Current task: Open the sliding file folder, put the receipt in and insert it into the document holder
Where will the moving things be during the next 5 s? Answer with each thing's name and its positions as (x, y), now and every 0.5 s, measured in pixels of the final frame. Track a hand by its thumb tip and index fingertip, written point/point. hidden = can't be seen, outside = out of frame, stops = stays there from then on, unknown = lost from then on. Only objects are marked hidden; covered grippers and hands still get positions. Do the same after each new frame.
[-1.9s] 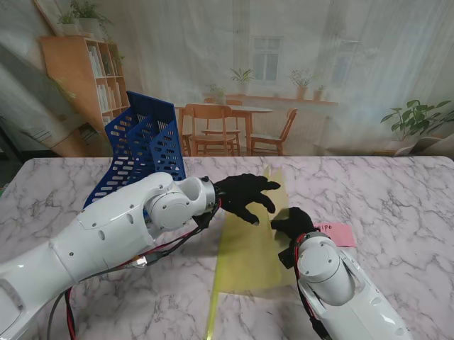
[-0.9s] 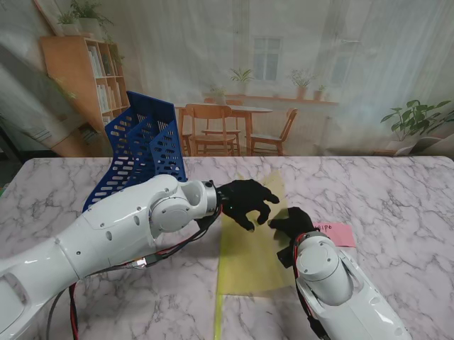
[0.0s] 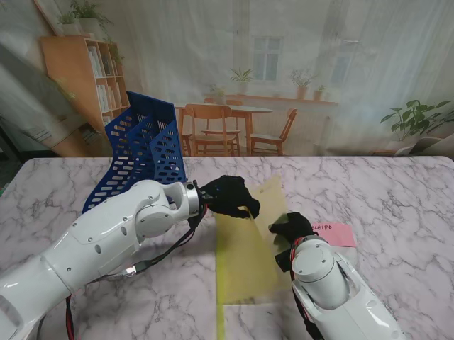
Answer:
yellow sliding file folder: (253, 247) (251, 254) (247, 258) (247, 259) stops
left hand: (249, 216)/(255, 217) (240, 218)/(245, 220) (239, 219)/(245, 219) (238, 217)/(244, 217) (237, 217)/(244, 217) (237, 217)/(244, 217) (238, 217)/(245, 217) (239, 218)/(246, 217) (241, 219)/(248, 219) stops
right hand: (270, 228)/(277, 221) (269, 235)/(276, 228) (268, 232)/(279, 222) (292, 215)/(302, 203) (317, 208)/(332, 187) (326, 221)/(346, 199) (334, 233)/(361, 211) (330, 239)/(354, 219) (328, 241)/(349, 224) (333, 242)/(346, 226) (336, 240)/(344, 226)

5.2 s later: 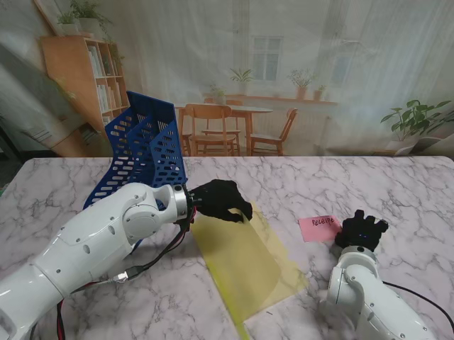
pink receipt: (328, 227) (327, 217) (310, 220) (288, 227) (271, 232) (259, 235) (252, 236) (250, 234) (255, 225) (254, 239) (246, 241)
right hand: (336, 239)/(343, 225) (338, 225)/(343, 213) (322, 226)/(327, 214) (302, 230)/(307, 218) (285, 233)/(290, 222) (272, 236)/(277, 225) (265, 238)/(269, 227) (265, 236)/(266, 225) (269, 226)/(273, 216) (269, 235)/(273, 226) (263, 236)/(263, 227)

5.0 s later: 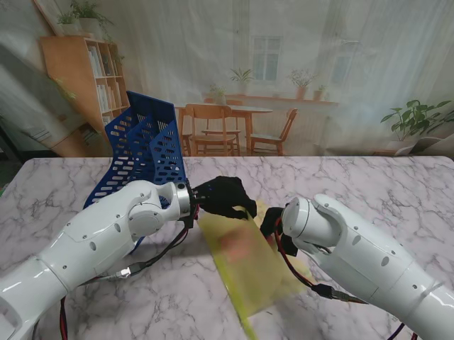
yellow sliding file folder: (253, 258) (253, 258) (253, 257) (253, 257) (254, 257) (262, 253) (270, 247) (269, 249) (269, 249) (271, 244) (272, 244)
pink receipt: (246, 241) (242, 244) (238, 244) (238, 244) (239, 243) (248, 239) (252, 234) (252, 235) (252, 234) (254, 228) (255, 227)
left hand: (248, 216)/(254, 217) (248, 216)/(255, 217) (248, 216)/(255, 216) (248, 216)/(254, 216) (248, 215)/(254, 216) (248, 212)/(253, 212) (248, 210)/(253, 211) (249, 211)/(254, 212) (250, 210)/(255, 212) (248, 207)/(253, 209) (249, 206)/(254, 208)
right hand: (263, 236)/(263, 227) (260, 234)/(257, 224) (255, 236)/(250, 227) (260, 237)/(260, 226) (267, 234)/(273, 221) (284, 207)/(298, 191) (304, 189)/(326, 186) (295, 191)/(314, 198) (292, 190)/(309, 199) (299, 184)/(316, 186) (295, 186)/(305, 200)

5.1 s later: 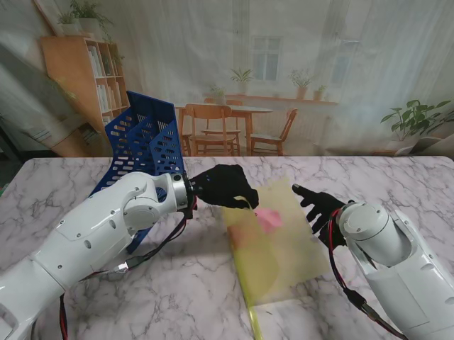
yellow sliding file folder: (272, 244) (266, 246) (262, 248) (260, 249) (263, 245) (272, 232) (280, 218) (283, 198) (278, 171) (273, 163) (271, 164)
pink receipt: (255, 227) (248, 229) (244, 234) (242, 238) (244, 236) (255, 224) (266, 211) (271, 192) (264, 166) (258, 158) (258, 157)
left hand: (249, 206)/(254, 208) (252, 208)/(258, 209) (259, 213)/(264, 214) (263, 217)/(270, 216) (262, 213)/(270, 208) (258, 198)/(267, 187) (253, 184)/(265, 166) (245, 179)/(252, 160) (238, 195)/(234, 178) (252, 208)/(241, 190) (252, 198)/(243, 185)
right hand: (293, 187)/(302, 204) (285, 188)/(292, 209) (280, 195)/(282, 217) (274, 206)/(278, 222) (272, 218)/(277, 219) (282, 212)/(286, 209) (293, 205)/(296, 198) (299, 193)/(303, 183) (299, 172)/(304, 161) (296, 166)/(300, 156) (292, 175)/(297, 164)

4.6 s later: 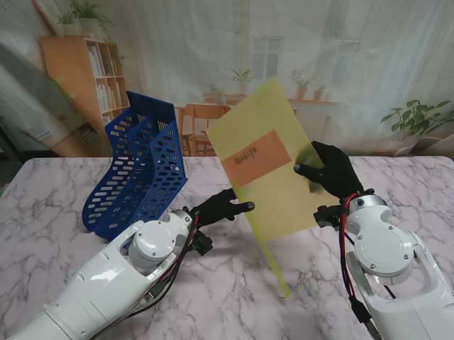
yellow sliding file folder: (271, 164) (271, 164) (275, 167) (279, 174) (279, 172) (280, 161) (286, 153) (289, 152) (289, 152) (288, 158) (285, 165)
pink receipt: (256, 159) (258, 156) (263, 158) (267, 163) (267, 162) (267, 153) (272, 146) (275, 145) (275, 145) (274, 150) (274, 156)
left hand: (254, 205)/(243, 190) (252, 195)/(243, 183) (248, 188)/(241, 179) (247, 186)/(241, 178) (249, 188)/(244, 178) (246, 190)/(241, 177) (237, 195)/(236, 182) (235, 198)/(238, 189) (239, 198)/(236, 190) (238, 195)/(235, 188) (237, 189)/(233, 182)
right hand: (294, 167)/(299, 157) (292, 177)/(297, 166) (289, 189)/(296, 177) (285, 200)/(289, 189) (282, 198)/(285, 188) (287, 186)/(292, 178) (292, 181)/(297, 173) (295, 180)/(299, 172) (294, 180)/(299, 172) (293, 186)/(298, 178) (290, 194)/(295, 186)

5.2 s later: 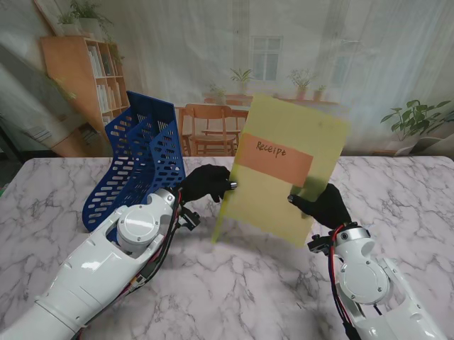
yellow sliding file folder: (284, 169) (285, 171) (284, 169) (287, 158) (289, 156) (290, 160) (290, 164) (285, 171) (283, 175) (280, 180) (276, 182)
pink receipt: (275, 159) (277, 161) (271, 161) (273, 150) (275, 148) (276, 151) (277, 156) (277, 162) (275, 167) (272, 172) (269, 175)
left hand: (236, 185)/(232, 177) (239, 181)/(234, 173) (242, 183)/(237, 171) (241, 194)/(237, 184) (240, 198)/(237, 189) (239, 197)/(235, 189) (238, 195)/(234, 188) (238, 189)/(234, 181) (239, 186)/(234, 177) (241, 182)/(236, 173) (245, 183)/(236, 172)
right hand: (288, 198)/(294, 189) (289, 202)/(294, 193) (291, 197)/(297, 188) (296, 187)/(301, 178) (296, 186)/(301, 177) (294, 190)/(300, 181) (292, 195)/(298, 186) (288, 205)/(294, 195) (286, 212)/(291, 201) (283, 219)/(288, 206) (281, 221)/(286, 209)

